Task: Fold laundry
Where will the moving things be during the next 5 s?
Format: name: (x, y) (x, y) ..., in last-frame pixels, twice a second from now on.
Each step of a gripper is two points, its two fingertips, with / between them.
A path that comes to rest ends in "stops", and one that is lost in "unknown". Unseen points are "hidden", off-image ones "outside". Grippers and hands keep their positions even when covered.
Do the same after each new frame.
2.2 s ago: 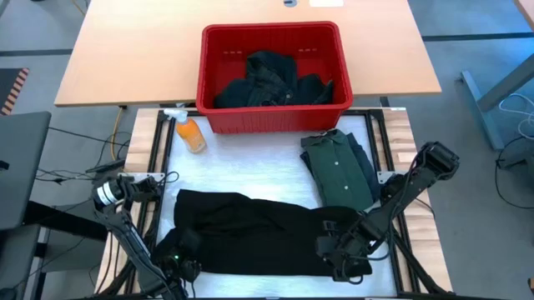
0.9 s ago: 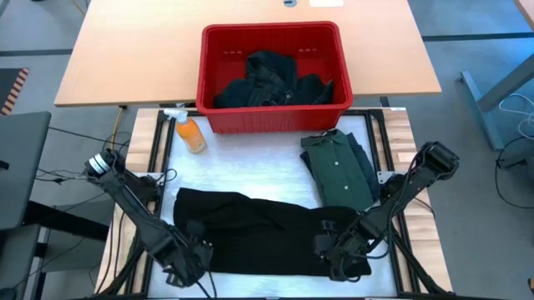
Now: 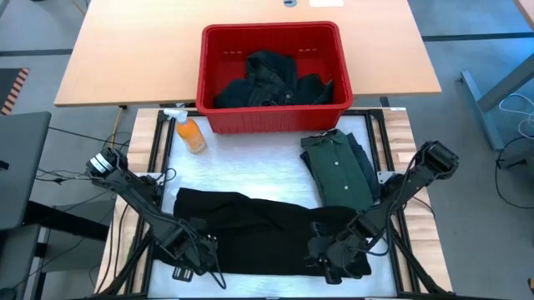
left gripper: (196, 221)/(205, 223) (223, 223)/(229, 218) (221, 223)/(227, 218) (219, 222)/(225, 217) (220, 223)/(226, 218) (222, 225)/(227, 220) (221, 224)/(227, 225) (218, 215)/(226, 219) (215, 210)/(224, 214) (214, 205)/(222, 210) (214, 205)/(224, 210)
right gripper: (311, 237)/(316, 224) (306, 218)/(314, 203) (310, 219)/(318, 205) (314, 220)/(322, 207) (318, 222)/(326, 209) (321, 224)/(329, 211) (321, 221)/(327, 211) (334, 217)/(339, 209) (343, 221)/(351, 212) (351, 226)/(361, 215) (355, 233)/(368, 220)

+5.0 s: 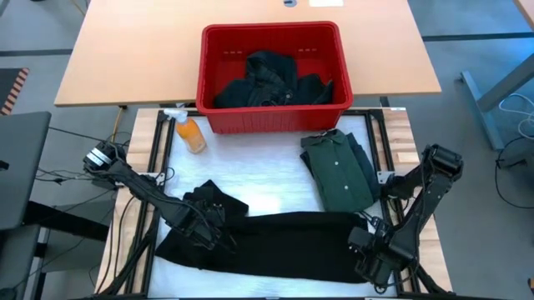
right gripper: (355, 233)/(368, 220) (355, 249)/(370, 238) (350, 246)/(365, 234) (335, 233)/(350, 217) (310, 236)/(324, 220) (310, 234)/(323, 219) (314, 230)/(324, 218) (317, 221)/(323, 216) (317, 216)/(325, 210) (318, 212)/(326, 204) (329, 219)/(339, 209)

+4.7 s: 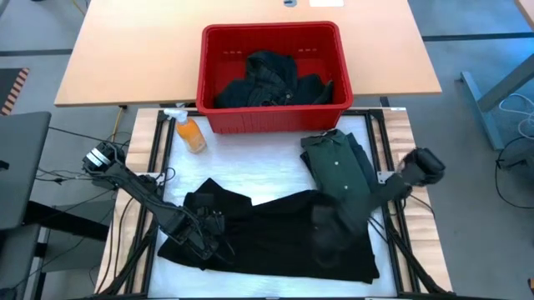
right gripper: (318, 210)/(327, 202) (337, 224)/(347, 215) (356, 238)/(367, 227) (365, 242)/(374, 233) (367, 240)/(373, 233) (369, 242)/(377, 234) (373, 249)/(384, 236) (373, 253)/(385, 240) (372, 257)/(385, 243) (370, 255)/(384, 241) (360, 235)/(374, 222)

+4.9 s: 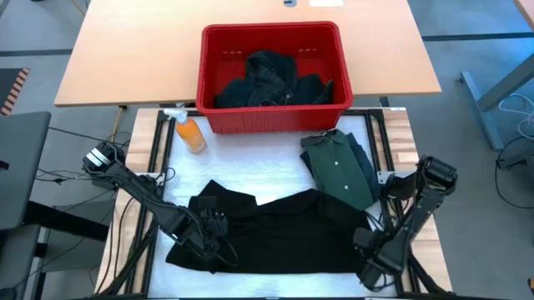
left gripper: (216, 212)/(224, 217) (216, 212)/(224, 217) (218, 210)/(226, 215) (223, 206)/(233, 213) (223, 201)/(234, 212) (222, 200)/(234, 211) stops
right gripper: (360, 238)/(375, 224) (357, 225)/(370, 213) (349, 220)/(363, 208) (319, 211)/(335, 199) (318, 199)/(329, 191) (316, 191)/(323, 185) (314, 182)/(319, 177) (316, 185)/(327, 174) (320, 193)/(336, 182) (326, 192)/(338, 183) (332, 187)/(341, 180)

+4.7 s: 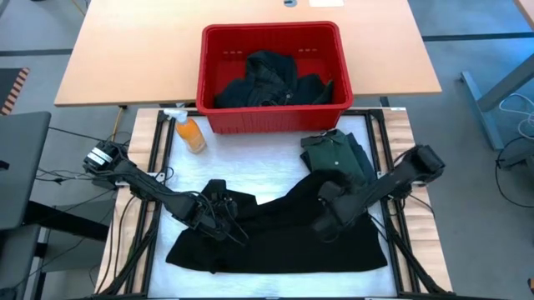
left gripper: (224, 198)/(235, 209) (222, 204)/(230, 207) (219, 209)/(224, 204) (219, 212)/(222, 203) (219, 212)/(222, 203) (219, 212)/(222, 203) (219, 212)/(222, 203) (218, 212)/(222, 204) (217, 213)/(221, 205) (212, 210)/(219, 205) (209, 204)/(219, 203)
right gripper: (329, 191)/(339, 183) (335, 185)/(342, 178) (341, 178)/(346, 172) (345, 177)/(351, 170) (347, 179)/(359, 169) (351, 180)/(366, 168) (354, 178)/(372, 167) (354, 176)/(371, 165) (355, 176)/(366, 167) stops

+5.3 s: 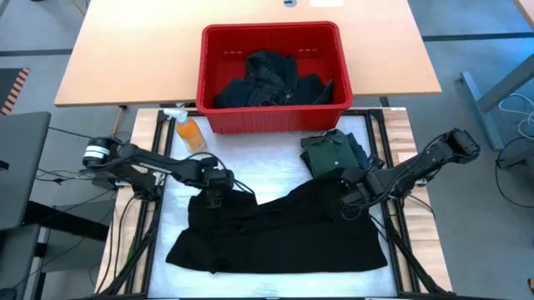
black trousers: (279, 228) (278, 226) (275, 219) (272, 213) (272, 207) (272, 215) (273, 225) (273, 230) stops
left gripper: (209, 204)/(218, 203) (212, 195)/(218, 194) (201, 179)/(206, 178) (189, 169)/(194, 168) (185, 171)/(190, 170) (180, 196)/(185, 195) (175, 227)/(180, 225) (176, 238)/(182, 236) (180, 235)/(189, 233) (185, 230)/(198, 229) (186, 230)/(199, 228)
right gripper: (355, 176)/(365, 168) (355, 175)/(360, 170) (352, 177)/(357, 172) (357, 174)/(362, 171) (367, 171)/(372, 168) (369, 186)/(374, 184) (371, 208)/(376, 205) (365, 216)/(372, 212) (355, 215)/(364, 208) (350, 209)/(362, 201) (345, 200)/(357, 192)

